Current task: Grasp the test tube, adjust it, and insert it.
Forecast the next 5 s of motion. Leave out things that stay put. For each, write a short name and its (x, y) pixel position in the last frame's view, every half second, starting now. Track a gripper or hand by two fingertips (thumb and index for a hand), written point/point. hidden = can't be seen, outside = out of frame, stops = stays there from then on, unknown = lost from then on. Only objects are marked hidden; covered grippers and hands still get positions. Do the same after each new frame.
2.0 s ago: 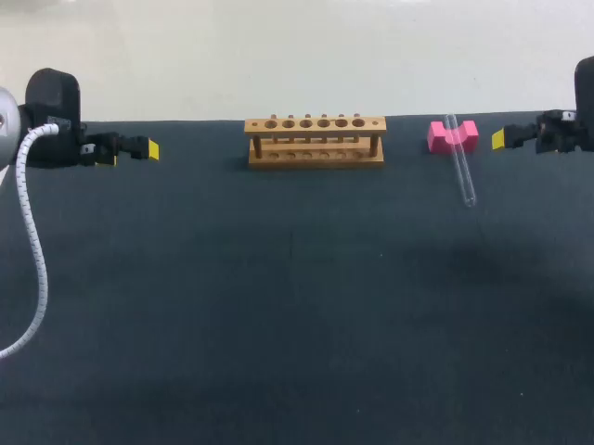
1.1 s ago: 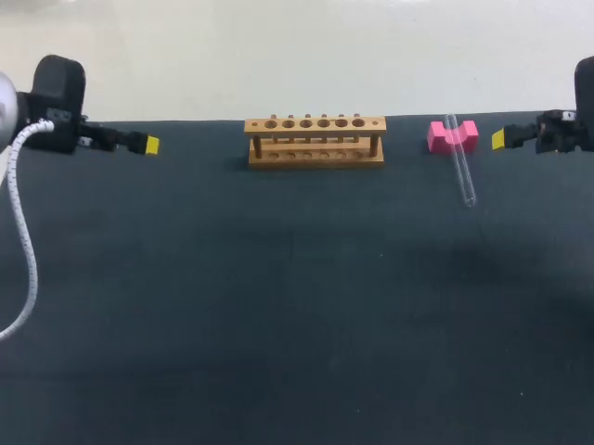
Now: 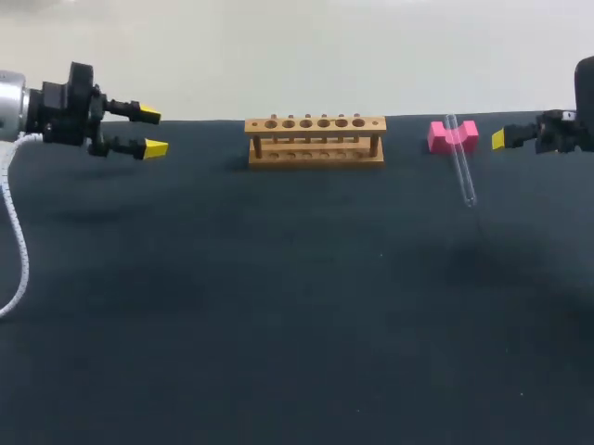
robot's left gripper: (158, 120)/(164, 150) (179, 116)/(182, 142) stops
robot's right gripper: (495, 145)/(536, 149) (495, 145)/(536, 149) (495, 145)/(536, 149) (486, 142)/(532, 144) (459, 144)/(508, 140) (452, 147)/(502, 144) (451, 148)/(502, 144) (445, 154)/(495, 144) (451, 153)/(500, 140) stops

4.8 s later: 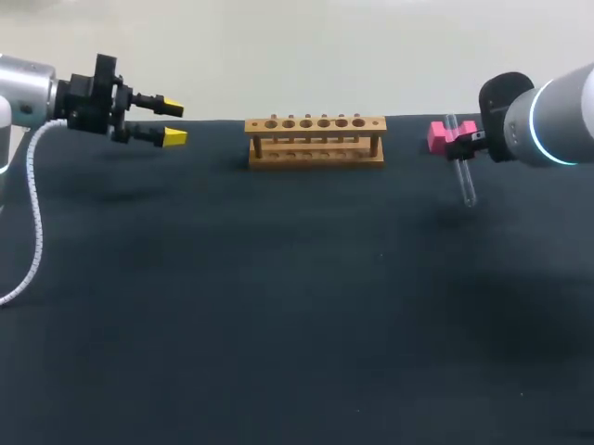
robot's right gripper: (453, 153)/(504, 141) (451, 154)/(501, 139) (438, 150)/(486, 139) (431, 153)/(478, 147) (433, 155)/(479, 154) (434, 158)/(480, 155) (433, 158)/(478, 155) (444, 159)/(465, 157) (448, 159)/(461, 158) (449, 158)/(460, 158) (452, 149)/(463, 148)

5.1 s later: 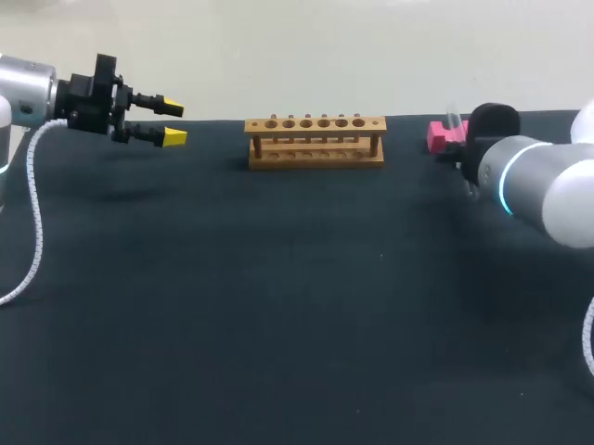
clear glass test tube: (463, 152) (448, 147) (432, 141) (421, 141) (414, 143) (399, 143) (371, 140) (354, 141) (344, 143) (343, 145) (341, 146)
robot's right gripper: (451, 148)/(462, 148) (435, 142)/(447, 143) (417, 138)/(429, 138) (415, 135)/(427, 138) (416, 136)/(427, 139) (393, 129)/(404, 132) (368, 130)/(379, 134) (343, 138)/(354, 141) (334, 141)/(346, 143) (335, 147)/(346, 149) (332, 149)/(343, 151)

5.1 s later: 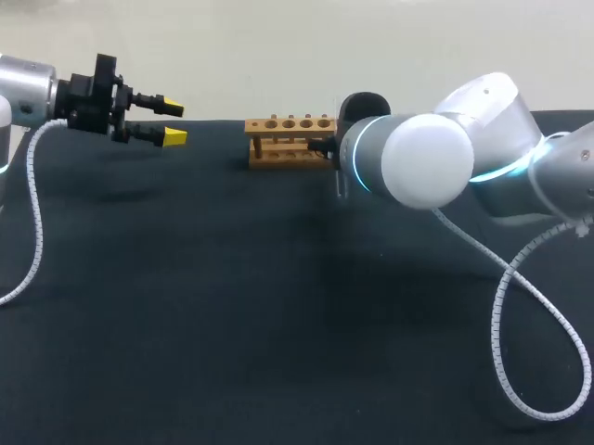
clear glass test tube: (341, 146) (339, 152) (345, 152) (346, 150) (347, 148) (347, 144) (351, 139) (355, 140) (367, 138) stops
human hand: outside outside outside outside outside outside outside (582, 16)/(555, 19) (508, 43)/(475, 21) (496, 73)/(457, 45) (503, 101)/(459, 76)
robot's right gripper: (332, 149)/(343, 151) (330, 154)/(341, 156) (334, 156)/(344, 157) (334, 156)/(345, 157) (336, 154)/(346, 156) (336, 147)/(347, 150) (344, 144)/(355, 147) (344, 141)/(355, 144) (358, 138)/(370, 141) stops

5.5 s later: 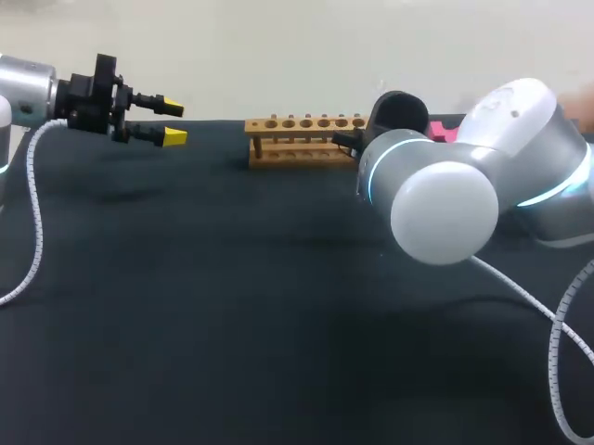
clear glass test tube: (371, 140) (366, 142) (354, 142) (350, 137) (347, 136) (343, 139) (341, 142) (341, 145) (342, 141) (347, 137) (355, 135)
robot's right gripper: (362, 138)/(374, 141) (353, 141)/(365, 143) (340, 149)/(352, 148) (338, 148)/(350, 148) (335, 149)/(346, 150) (333, 152)/(344, 153) (331, 158)/(342, 160) (331, 160)/(343, 161) (331, 154)/(342, 157) (334, 148)/(345, 152) (343, 140)/(354, 144)

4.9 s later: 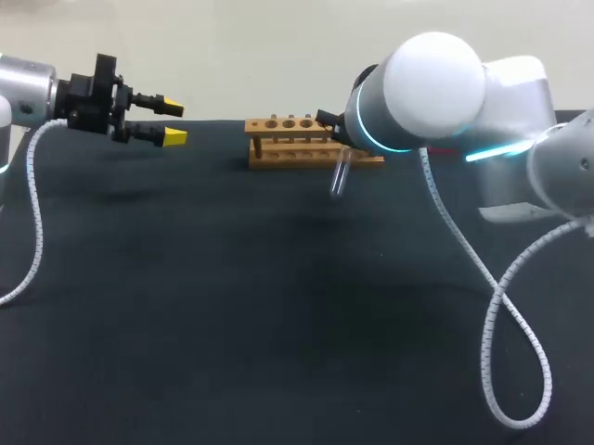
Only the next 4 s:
clear glass test tube: (352, 134) (369, 137) (383, 143) (386, 146) (386, 145) (386, 142) (384, 141) (375, 138) (366, 135)
human hand: outside outside outside (529, 133)/(462, 114) (489, 135)/(429, 102) (462, 135)/(408, 91) (461, 133)/(408, 86) outside outside
robot's right gripper: (342, 140)/(354, 144) (359, 139)/(370, 142) (373, 141)/(385, 145) (376, 145)/(388, 149) (376, 140)/(387, 144) (376, 140)/(387, 144) (376, 140)/(387, 144) (373, 139)/(385, 142) (357, 133)/(369, 134)

